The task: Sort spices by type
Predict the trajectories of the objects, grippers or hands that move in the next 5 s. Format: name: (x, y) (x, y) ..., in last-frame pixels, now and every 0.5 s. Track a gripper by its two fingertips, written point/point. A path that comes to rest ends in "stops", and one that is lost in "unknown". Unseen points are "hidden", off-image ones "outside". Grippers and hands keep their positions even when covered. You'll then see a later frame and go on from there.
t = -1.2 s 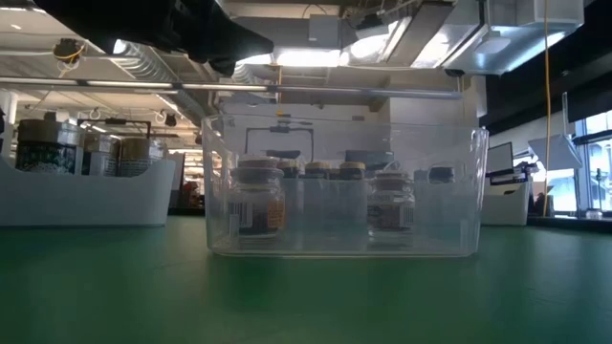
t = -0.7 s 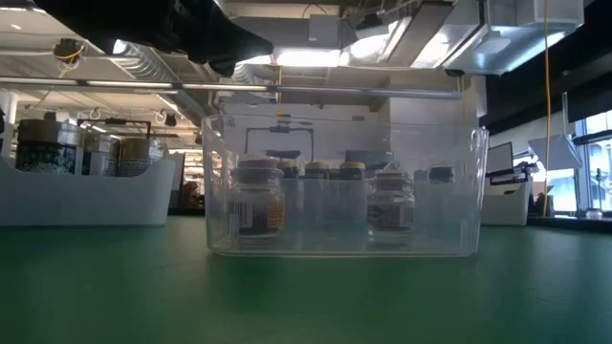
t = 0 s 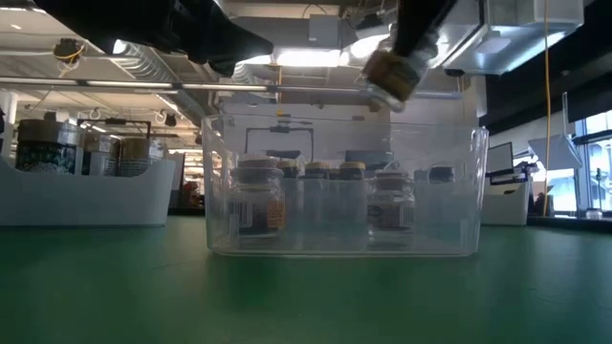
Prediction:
glass spice jar with orange label: (400, 65) (397, 121) (410, 183) (402, 203) stops
robot's left gripper: (271, 47)/(271, 47) (271, 47)/(271, 47) (271, 47)/(271, 47) (271, 47)/(271, 47) (271, 47)/(270, 47) (271, 46)/(271, 46) (271, 47)/(271, 47) (211, 33)/(211, 32) (174, 66)/(174, 66) (170, 85)/(170, 85) (168, 89)/(168, 89)
robot's right gripper: (408, 58)/(406, 71) (401, 119)/(402, 129) (415, 185)/(412, 184) (422, 186)/(412, 185) (430, 46)/(415, 50) (456, 67)/(449, 67) (452, 114)/(452, 119) (445, 110)/(444, 113) (446, 111)/(446, 111) (472, 92)/(472, 93) (478, 107)/(478, 107)

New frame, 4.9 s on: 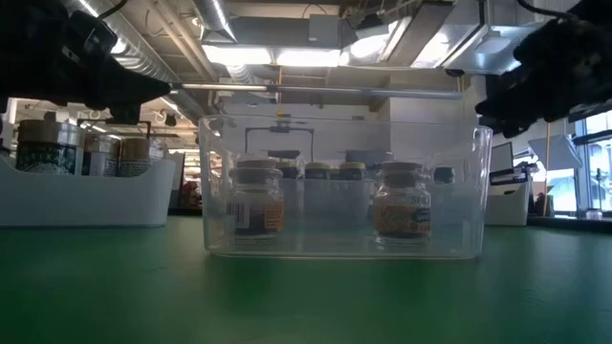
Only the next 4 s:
robot's left gripper: (169, 88)/(169, 88) (163, 78)/(163, 78) (158, 82)/(158, 82) stops
robot's right gripper: (477, 106)/(477, 106) (483, 93)/(482, 94) stops

